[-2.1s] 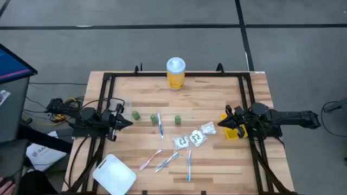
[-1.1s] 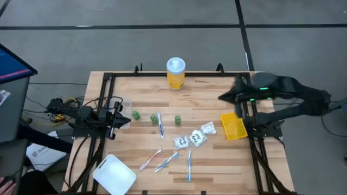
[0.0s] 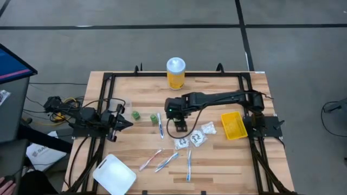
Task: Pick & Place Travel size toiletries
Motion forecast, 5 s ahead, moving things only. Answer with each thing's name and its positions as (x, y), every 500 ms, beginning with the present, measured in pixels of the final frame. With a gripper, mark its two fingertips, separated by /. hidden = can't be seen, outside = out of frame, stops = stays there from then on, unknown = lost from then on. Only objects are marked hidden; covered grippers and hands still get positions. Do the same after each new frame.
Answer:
small green bottle: (178, 120) hidden hidden hidden hidden hidden hidden hidden hidden (236, 129) (235, 128)
robot's right gripper: (176, 123)/(176, 114) (175, 121)/(175, 112) (176, 121)/(177, 113) (177, 120)/(177, 115) (176, 121)/(176, 115) (179, 121)/(179, 118) (185, 116)/(185, 113) (219, 116)/(220, 113) (235, 126)/(236, 124) (232, 126)/(233, 123) (230, 127)/(231, 123)

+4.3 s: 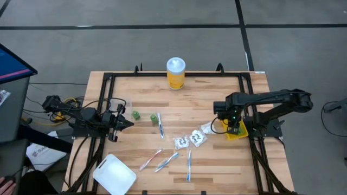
robot's right gripper: (233, 127)/(234, 124) (230, 126)/(231, 124) (227, 122)/(229, 118) (181, 104)/(182, 98) (155, 116)/(155, 106) (149, 121)/(149, 112) (153, 120)/(153, 112) (152, 120)/(153, 112) (152, 118)/(152, 115) (158, 107)/(158, 104) (208, 101)/(209, 98)

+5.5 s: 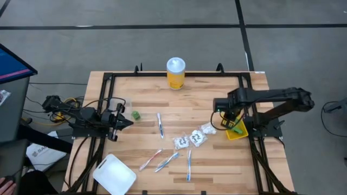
small green bottle: (136, 116) (136, 116) (136, 116) (136, 116) (136, 116) hidden hidden (136, 116) (135, 114) (155, 111) (165, 114)
robot's left gripper: (134, 123)/(134, 123) (134, 123)/(134, 123) (134, 123)/(134, 123) (132, 109)/(132, 109) (140, 97)/(143, 104) (134, 105)/(140, 111) (135, 107)/(140, 114) (134, 108)/(138, 114) (136, 110)/(137, 112) (152, 106)/(153, 108) (168, 112)/(168, 115)
robot's right gripper: (228, 117)/(230, 114) (230, 122)/(231, 120) (230, 124)/(231, 121) (221, 121)/(223, 115) (213, 114)/(214, 109) (212, 116)/(212, 112) (211, 117)/(211, 113) (211, 117)/(211, 113) (211, 117)/(211, 113) (196, 117)/(197, 110) (172, 120)/(172, 110)

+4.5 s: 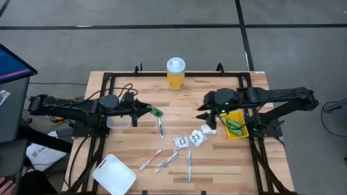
small green bottle: (155, 111) (165, 114) (175, 116) (176, 116) (214, 113) hidden hidden (236, 128) stops
robot's left gripper: (152, 106)/(153, 108) (168, 112)/(168, 115) (174, 113)/(173, 116) (172, 110)/(171, 118) (152, 100)/(152, 111) (151, 98)/(151, 108) (150, 98)/(151, 108) (149, 115)/(149, 125) (152, 143)/(154, 152) (151, 150)/(153, 160) (152, 150)/(154, 159)
robot's right gripper: (196, 117)/(197, 110) (172, 120)/(172, 110) (173, 123)/(173, 116) (174, 122)/(174, 119) (213, 116)/(214, 114) (236, 126)/(239, 125) (235, 127)/(240, 125) (226, 126)/(233, 123) (220, 121)/(225, 119) stops

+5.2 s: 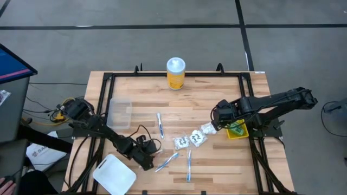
wrapped pink toothbrush: (151, 159) (146, 138) (139, 124) (132, 118) (125, 113) stops
robot's left gripper: (151, 149)/(153, 156) (154, 144)/(155, 144) (133, 103)/(133, 103) (122, 105)/(122, 105) (120, 107)/(126, 107) (147, 107)/(151, 110) (166, 128)/(162, 138) (164, 129)/(158, 136) (163, 130)/(157, 137) (161, 131)/(159, 133) (163, 127)/(162, 128)
robot's right gripper: (219, 121)/(224, 118) (220, 121)/(223, 118) (218, 121)/(221, 118) (217, 121)/(220, 118) (216, 121)/(220, 118) (214, 121)/(218, 118) (213, 123)/(217, 119) (213, 126)/(216, 122) (209, 126)/(212, 123) stops

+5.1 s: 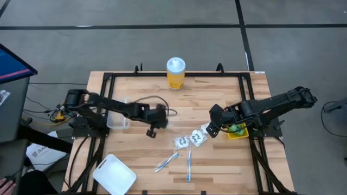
wrapped dark blue toothbrush: (163, 118) (136, 96) (122, 107) (121, 112) stops
wrapped light blue toothbrush: (166, 162) (166, 162) (166, 162) (166, 162) (166, 162) (166, 162) (166, 162) (166, 162) (166, 160) (165, 159) (161, 145)
robot's left gripper: (165, 122)/(164, 122) (137, 89)/(138, 89) (124, 100)/(124, 100) (121, 108)/(121, 108) (120, 111)/(126, 112) (142, 110)/(146, 113) (157, 154)/(157, 160) (164, 160)/(165, 167) (163, 160)/(164, 166) (160, 158)/(160, 159) (160, 148)/(160, 148)

